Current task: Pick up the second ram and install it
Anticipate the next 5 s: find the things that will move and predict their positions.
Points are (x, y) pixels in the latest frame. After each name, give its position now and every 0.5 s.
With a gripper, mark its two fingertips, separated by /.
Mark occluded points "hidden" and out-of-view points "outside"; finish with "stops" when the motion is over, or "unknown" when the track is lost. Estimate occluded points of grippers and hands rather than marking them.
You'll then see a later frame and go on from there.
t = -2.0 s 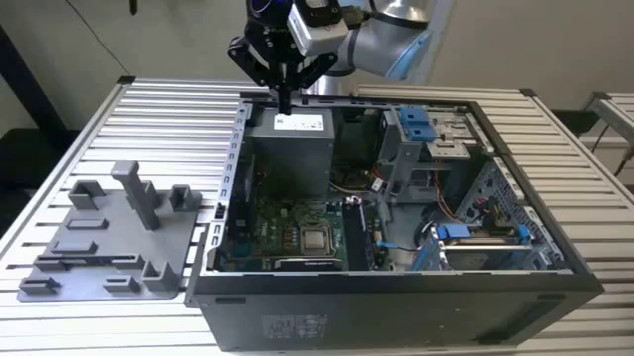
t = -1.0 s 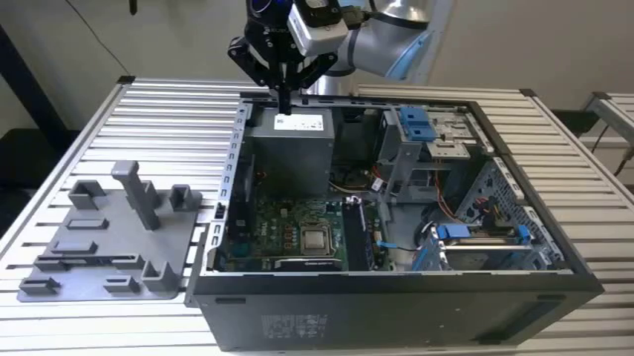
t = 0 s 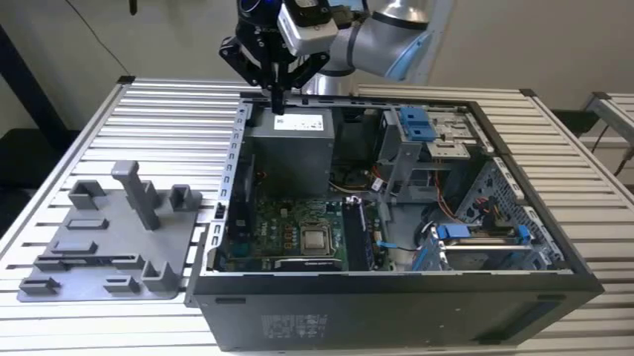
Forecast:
gripper: (279, 110)/(279, 110) (270, 110)/(269, 110) (260, 110)/(260, 110) (250, 110)/(249, 110) (240, 110)/(239, 110) (228, 110)/(228, 110) (217, 110)/(217, 110) (207, 112)/(206, 112) (193, 116)/(193, 116) (176, 117)/(175, 117) (159, 119)/(159, 119)

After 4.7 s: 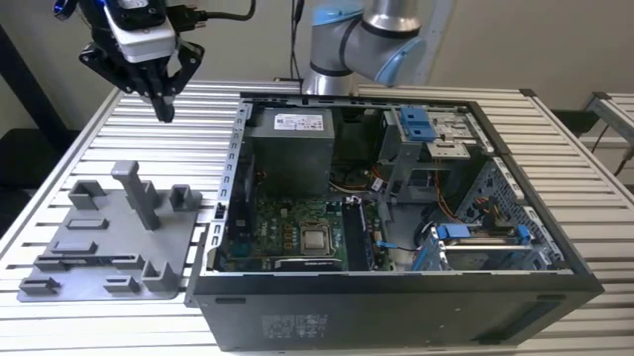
gripper: (169, 118)/(169, 118) (152, 119)/(152, 119) (136, 120)/(136, 120) (120, 121)/(120, 121) (105, 121)/(104, 121) (89, 122)/(89, 122) (75, 122)/(74, 122) (59, 122)/(59, 122) (46, 122)/(46, 122) stops

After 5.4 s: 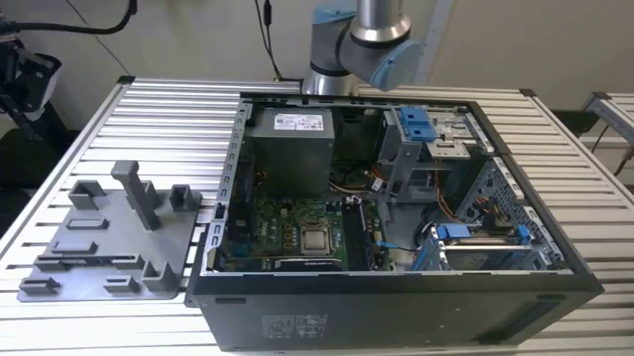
gripper: (41, 135)/(40, 135) (32, 147)/(31, 147) (22, 161)/(21, 161) (16, 168)/(15, 168) stops

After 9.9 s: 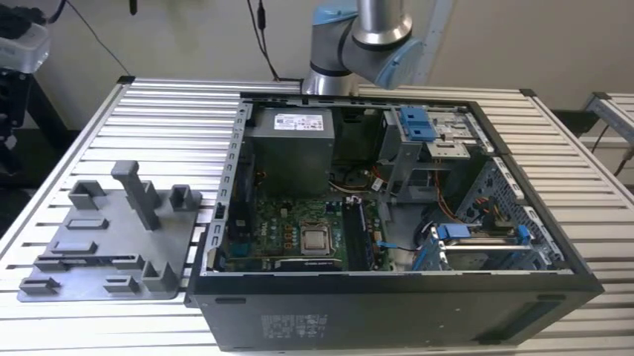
gripper: (11, 172)/(11, 172) (15, 174)/(15, 174) (19, 174)/(18, 174) (19, 173)/(19, 174) (20, 173)/(20, 174) (20, 173)/(20, 174) (21, 173)/(21, 173) (22, 173)/(21, 173) (22, 173)/(21, 173) (25, 166)/(18, 179) (28, 160)/(13, 185)

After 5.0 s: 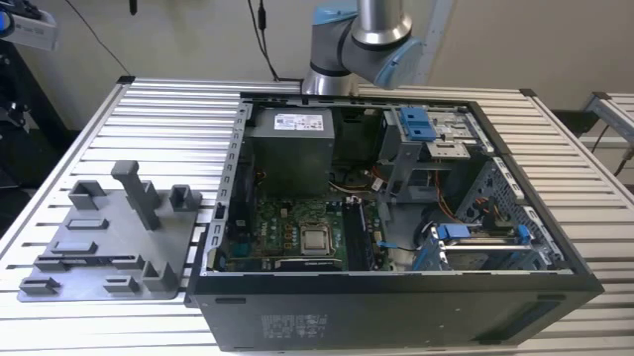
gripper: (28, 160)/(13, 185) (29, 158)/(12, 187) (32, 160)/(15, 189) (36, 164)/(19, 193) (39, 168)/(23, 197) (42, 172)/(26, 201) (46, 177)/(31, 205) (50, 181)/(35, 209) (53, 180)/(39, 209) (55, 182)/(41, 211) (56, 186)/(42, 214)

